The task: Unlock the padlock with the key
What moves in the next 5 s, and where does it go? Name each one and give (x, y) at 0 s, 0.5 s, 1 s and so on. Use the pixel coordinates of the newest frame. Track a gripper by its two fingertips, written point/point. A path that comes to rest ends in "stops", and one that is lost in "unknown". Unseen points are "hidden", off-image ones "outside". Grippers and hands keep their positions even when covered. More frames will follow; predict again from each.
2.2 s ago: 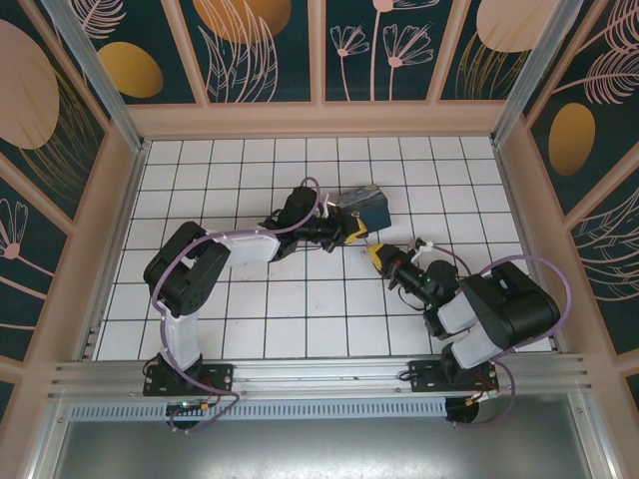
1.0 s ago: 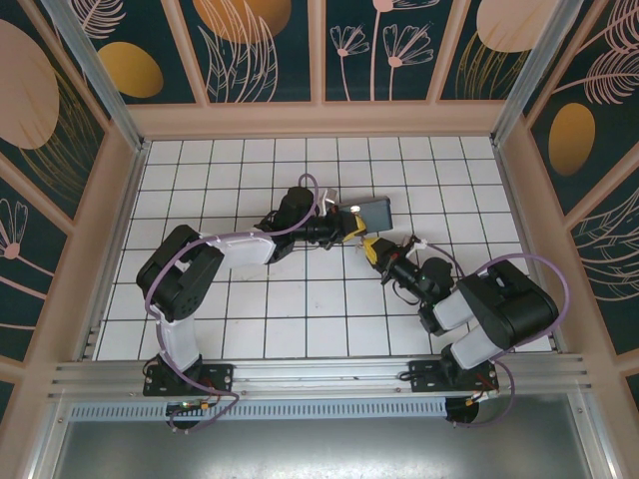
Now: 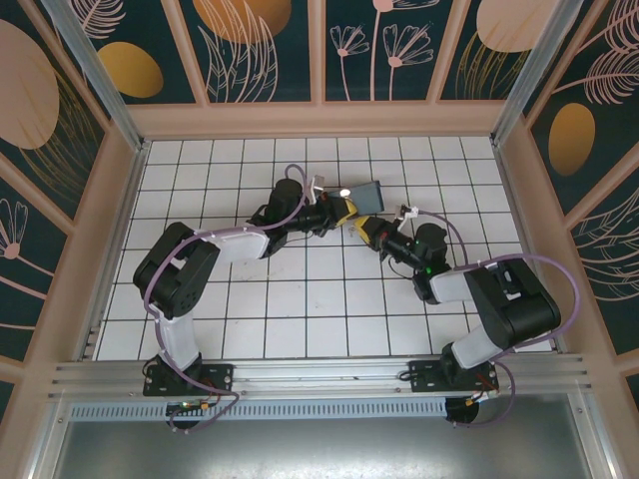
dark blue lock box: (352, 202) (351, 203) (354, 212) (359, 222) stops
small silver key: (352, 229) (351, 229) (355, 237) (360, 244) (360, 243) (361, 242) (362, 240) (362, 240) (361, 241) hidden hidden
robot's left gripper: (354, 213)/(355, 212) (352, 213)/(353, 212) (356, 224)/(356, 223) (359, 232)/(359, 231) stops
robot's right gripper: (357, 221)/(357, 221) (354, 220)/(354, 221) (360, 219)/(361, 224) (373, 219)/(376, 222) (356, 251)/(367, 247) (355, 242)/(368, 237) (371, 234)/(375, 232) (362, 245)/(366, 242) (359, 247)/(366, 243) (359, 242)/(366, 238) (363, 238)/(370, 236)

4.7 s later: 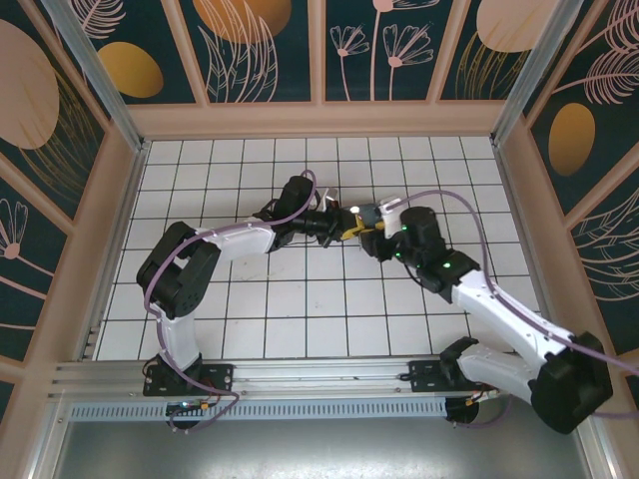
robot's right gripper: (363, 233)/(376, 227) (361, 242)/(367, 239) (355, 241)/(363, 237) (357, 242)/(363, 239) (355, 240)/(362, 236) (361, 238)/(366, 235) (362, 235)/(362, 235) (369, 234)/(369, 234) (360, 220)/(370, 219) (356, 238)/(366, 234) (356, 228)/(367, 222)

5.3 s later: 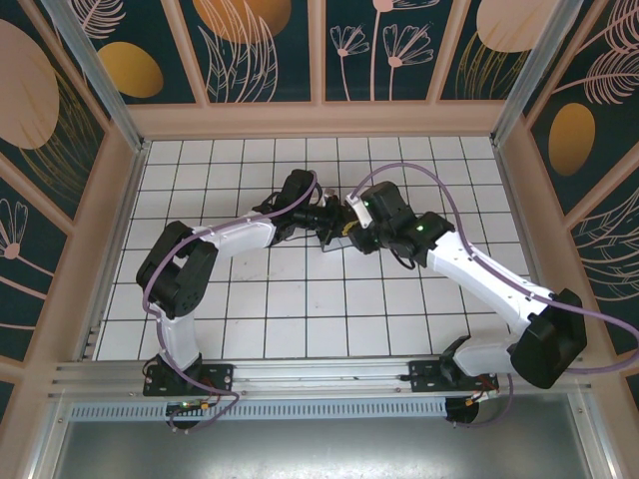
robot's right gripper: (355, 233)/(364, 227) (359, 236)/(367, 230) (358, 235)/(366, 228) (360, 230)/(361, 229) (364, 230)/(364, 230) (368, 230)/(368, 230) (372, 221)/(376, 223) (355, 231)/(364, 227) (362, 233)/(370, 229) (361, 228)/(364, 226) (359, 222)/(360, 222)

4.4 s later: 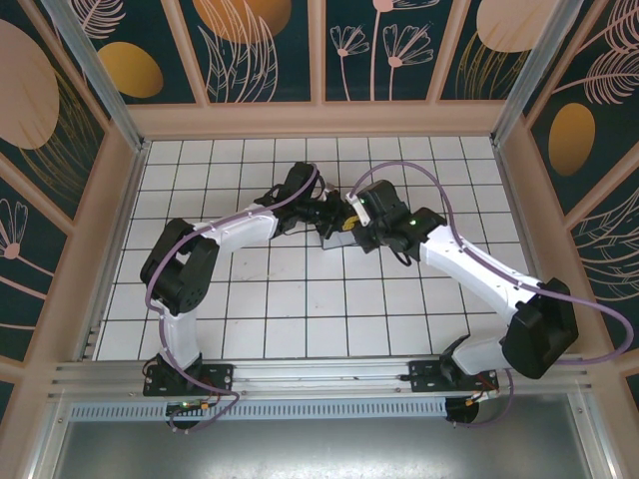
robot's right gripper: (362, 229)/(366, 227) (360, 223)/(360, 223) (367, 211)/(374, 209) (354, 227)/(363, 222) stops

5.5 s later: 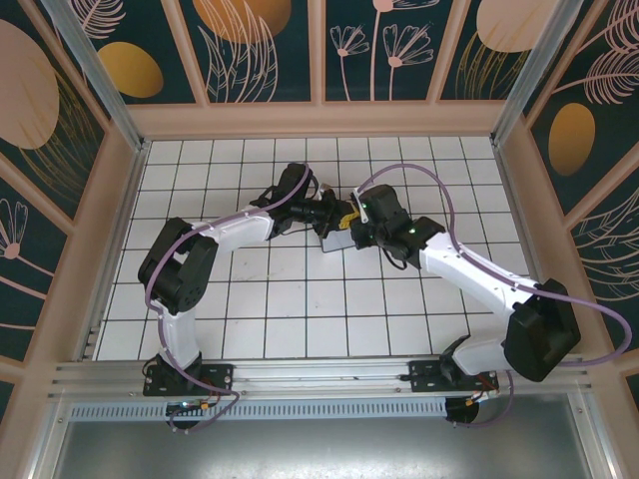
dark blue lock box: (352, 223) (352, 223) (352, 223) (351, 216) (350, 213) (350, 213) (350, 213) (349, 211) stops
small silver key: hidden hidden (359, 231) (359, 225) (359, 221) (358, 220) (357, 220) (355, 218) (354, 216) (353, 215) hidden
robot's right gripper: (358, 226)/(361, 225) (359, 224)/(361, 224) (361, 223)/(361, 223) (373, 225)/(380, 231) (364, 225)/(365, 236) (363, 215)/(363, 223) (359, 214)/(359, 220) (359, 212)/(358, 217) (357, 213)/(357, 214) stops

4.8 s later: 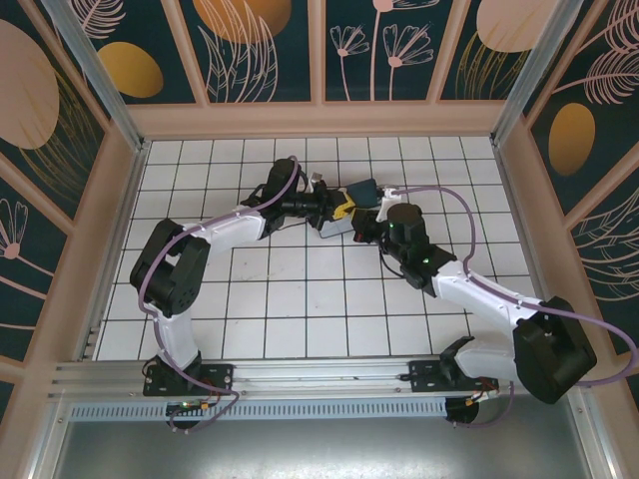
dark blue lock box: (347, 208) (345, 209) (343, 211) (343, 212) (343, 212) (342, 211) (341, 209) (339, 206) (337, 203) stops
robot's left gripper: (351, 207)/(352, 206) (349, 210)/(349, 209) (348, 208)/(349, 207) (348, 208)/(348, 207) (348, 208)/(348, 207) (348, 208)/(348, 207) (346, 205)/(346, 204) (345, 204)/(345, 203) (341, 201)/(341, 200) (341, 202)/(342, 201) (336, 201)/(337, 200)
robot's right gripper: (354, 212)/(354, 212) (351, 215)/(355, 218) (347, 212)/(349, 217) (355, 221)/(357, 227) (353, 217)/(354, 224) (350, 213)/(350, 218) (353, 208)/(353, 211) (350, 210)/(350, 210) (345, 207)/(346, 207) (346, 208)/(346, 208) (340, 206)/(340, 206)

